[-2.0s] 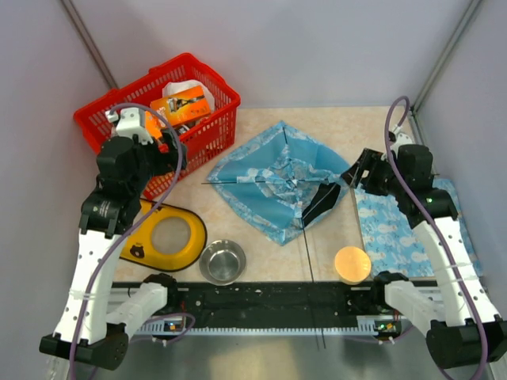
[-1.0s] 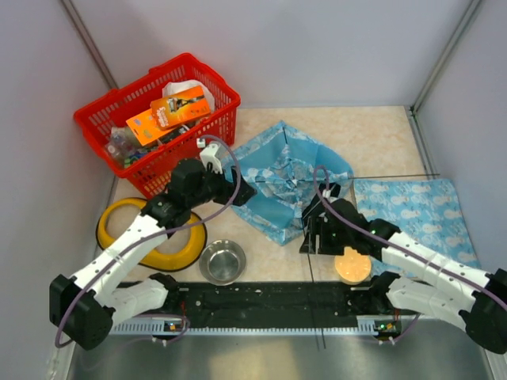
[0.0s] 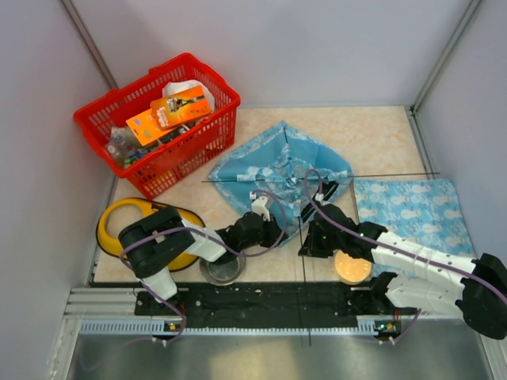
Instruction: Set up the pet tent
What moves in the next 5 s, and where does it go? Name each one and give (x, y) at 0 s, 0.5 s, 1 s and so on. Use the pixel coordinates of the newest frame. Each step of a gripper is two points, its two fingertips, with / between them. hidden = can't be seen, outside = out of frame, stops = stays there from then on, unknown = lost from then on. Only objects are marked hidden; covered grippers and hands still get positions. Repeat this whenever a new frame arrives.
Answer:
blue patterned pet tent fabric: (280, 180) (279, 180) (277, 178) (284, 171) (303, 161) (307, 156) (303, 154) (303, 154) (303, 154) (304, 149) (306, 145)
thin black tent pole: (321, 178) (315, 174) (312, 172) (318, 167) (343, 164) (345, 158) (339, 151) (339, 151) (339, 151) (336, 143) (337, 121)
thin black tent pole: (301, 237) (295, 230) (298, 226) (302, 217) (314, 207) (318, 198) (323, 197) (323, 198) (322, 198) (315, 192) (311, 186)
robot's left gripper: (287, 235)/(288, 235) (288, 240)/(288, 240) (287, 240)/(287, 240) (284, 235)/(288, 236) (273, 221)/(287, 223) (250, 206)/(275, 206) (232, 200)/(258, 197) (240, 204)/(266, 206) (264, 215)/(288, 219) (283, 206)/(306, 210) (296, 202)/(315, 202)
robot's right gripper: (300, 253)/(300, 253) (293, 242)/(293, 242) (299, 239)/(299, 239) (301, 229)/(301, 229) (315, 219)/(315, 219) (319, 216)/(319, 217) (313, 204)/(331, 206) (321, 226)/(337, 229) (323, 249)/(323, 249) (315, 238)/(315, 238) (307, 220)/(308, 220)

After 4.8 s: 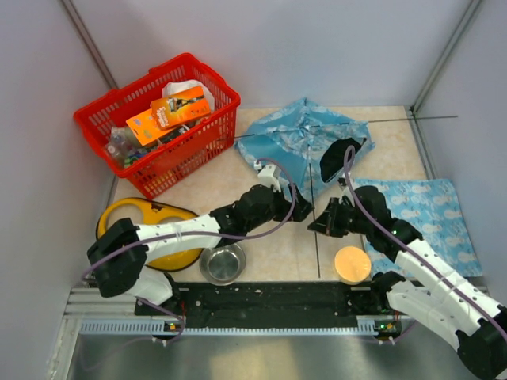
blue patterned pet tent fabric: (305, 146) (307, 143) (309, 141) (310, 140) (311, 140) (312, 140) (312, 140) (310, 141) (314, 136) (317, 131) (318, 130)
thin black tent pole: (337, 124) (337, 116) (337, 118) (336, 121) (336, 117) (337, 114) (336, 114) (335, 120) (332, 108) (329, 95) (329, 94)
thin black tent pole: (311, 187) (309, 184) (311, 184) (312, 185) (312, 184) (312, 183) (312, 182) (309, 183) (307, 174) (304, 165) (304, 164)
robot's left gripper: (292, 204)/(312, 205) (306, 196)/(315, 196) (313, 195)/(315, 195) (315, 198)/(315, 198) (316, 192)/(316, 192) (316, 191)/(316, 191) (317, 190)/(317, 189) (290, 175)/(305, 173) (267, 192)/(283, 192) (293, 193)/(307, 195) (310, 179)/(323, 180)
robot's right gripper: (309, 226)/(310, 226) (306, 219)/(306, 219) (305, 223)/(305, 223) (303, 223)/(314, 223) (301, 242)/(307, 242) (298, 241)/(302, 241) (300, 242)/(300, 242) (300, 242)/(300, 242) (294, 216)/(294, 216) (287, 202)/(287, 202) (287, 195)/(287, 195)

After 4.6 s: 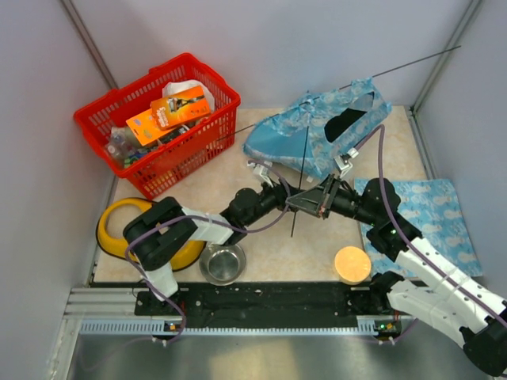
thin black tent pole: (303, 164) (305, 164) (306, 163) (307, 163) (309, 163) (314, 164) (317, 162) (316, 156) (311, 153) (307, 150) (307, 149)
robot's left gripper: (300, 189)/(313, 192) (312, 176)/(325, 176) (314, 177)/(328, 174) (321, 176)/(329, 174) (326, 171)/(326, 171) (317, 181)/(317, 181) (314, 189)/(314, 189) (309, 192)/(309, 192) (303, 196)/(303, 196) stops
robot's right gripper: (287, 199)/(287, 199) (287, 195)/(287, 195) (288, 193)/(288, 193) (290, 195)/(290, 195) (291, 196)/(291, 196) (295, 196)/(295, 197) (300, 190)/(300, 190) (301, 183)/(301, 183) (297, 180)/(297, 180) (293, 176)/(293, 176) (289, 174)/(289, 174)

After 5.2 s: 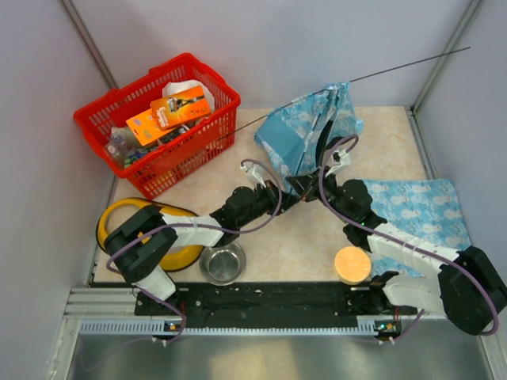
thin black tent pole: (307, 149) (307, 151) (308, 154) (309, 155) (310, 154) (310, 149) (309, 144) (310, 139) (310, 137) stops
robot's left gripper: (300, 198)/(300, 198) (300, 202)/(300, 202) (299, 202)/(299, 202) (298, 203)/(298, 203) (298, 205)/(298, 205) (298, 201)/(298, 201) (297, 199)/(297, 199) (294, 200)/(294, 200) (291, 199)/(291, 199) stops
robot's right gripper: (288, 176)/(289, 176) (287, 185)/(295, 183) (286, 196)/(290, 194) (283, 196)/(286, 195) (284, 191)/(284, 191) (288, 184)/(288, 184) (287, 176)/(287, 176) (287, 171)/(287, 171) (284, 164)/(285, 164) (289, 160)/(289, 160) (288, 157)/(288, 157)

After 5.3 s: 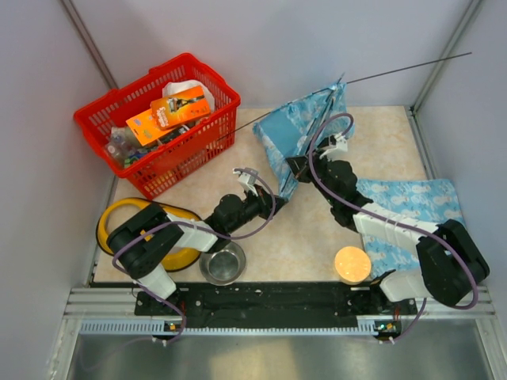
blue patterned pet tent fabric: (303, 132) (303, 132) (303, 133) (304, 137) (305, 141) (310, 147) (318, 153) (320, 155) (321, 156) (329, 155) (330, 151)
thin black tent pole: (330, 88) (330, 88) (331, 89) (333, 94) (334, 96) (345, 107) (362, 127) (365, 134) (366, 134) (379, 133) (382, 126)
thin black tent pole: (311, 135) (311, 135) (311, 137) (310, 140) (309, 145) (317, 154) (332, 165) (337, 170) (337, 170) (342, 167) (345, 164)
robot's left gripper: (287, 202)/(287, 202) (287, 202)/(287, 202) (290, 203)/(290, 203) (292, 207)/(292, 207) (291, 212)/(291, 212) (288, 217)/(288, 217) (288, 220)/(288, 220) (287, 221)/(287, 221) (287, 222)/(287, 222) (289, 219)/(289, 219) (290, 217)/(290, 217)
robot's right gripper: (289, 156)/(290, 156) (289, 153)/(289, 153) (292, 155)/(293, 155) (290, 158)/(290, 158) (281, 168)/(281, 168) (279, 176)/(287, 176) (279, 196)/(294, 195) (282, 209)/(289, 208) (279, 208)/(279, 208) (287, 204)/(287, 204) (294, 197)/(294, 197)

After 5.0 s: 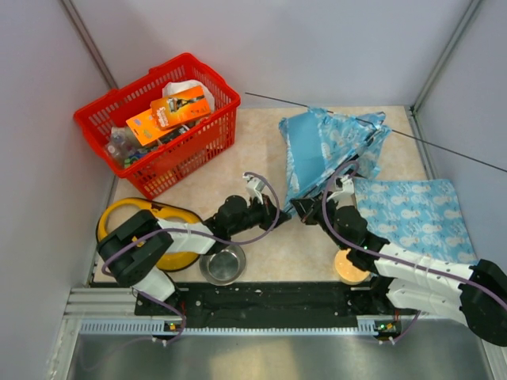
blue patterned pet tent fabric: (330, 151) (331, 149) (330, 147) (322, 145) (315, 145) (314, 147) stops
thin black tent pole: (382, 127) (383, 124) (381, 121) (370, 116) (361, 113) (359, 116) (358, 118) stops
thin black tent pole: (345, 164) (346, 161) (346, 158) (339, 155) (334, 152) (335, 154) stops
robot's right gripper: (294, 197)/(294, 197) (298, 190)/(298, 190) (305, 186)/(305, 186) (308, 183)/(308, 183) (301, 182)/(301, 182) (301, 183)/(301, 183) (304, 179)/(304, 179) (306, 178)/(306, 178) (309, 181)/(309, 181) stops

